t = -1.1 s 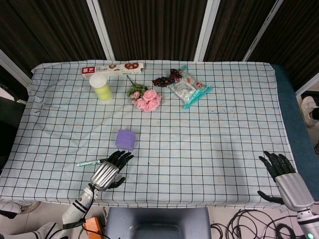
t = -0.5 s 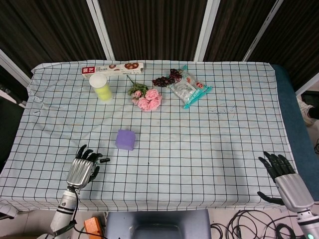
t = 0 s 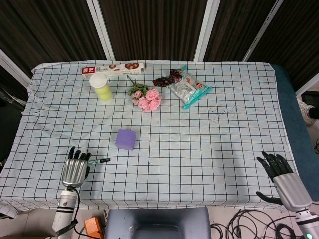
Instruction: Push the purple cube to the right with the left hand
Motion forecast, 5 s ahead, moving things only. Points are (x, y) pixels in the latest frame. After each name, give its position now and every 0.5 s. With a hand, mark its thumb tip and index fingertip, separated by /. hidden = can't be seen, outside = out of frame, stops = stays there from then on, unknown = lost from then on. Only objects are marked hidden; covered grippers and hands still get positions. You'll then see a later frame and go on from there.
purple cube: (126, 140) (126, 140) (126, 140) (126, 140) (126, 140) (126, 140) (131, 141) (147, 143) (154, 143) stops
green marker with black cap: (94, 162) (94, 162) (95, 161) (88, 151) (82, 137) (96, 136) (107, 138) (123, 142) (123, 142) (110, 144) (95, 162)
left robot hand: (89, 167)/(90, 154) (89, 165)/(91, 154) (90, 164)/(92, 154) (84, 154)/(85, 144) (78, 139)/(79, 130) (92, 139)/(95, 129) (103, 141)/(106, 131) (119, 144)/(122, 134) (118, 145)/(120, 135) (106, 147)/(107, 137) (91, 165)/(91, 155)
right robot hand: (257, 193)/(257, 158) (257, 193)/(258, 158) (258, 193)/(258, 158) (258, 192)/(259, 157) (258, 191)/(260, 156) (259, 191)/(261, 156) (261, 191)/(263, 156) (263, 192)/(266, 156) (264, 193)/(268, 157) (263, 193)/(266, 157) (260, 193)/(261, 157)

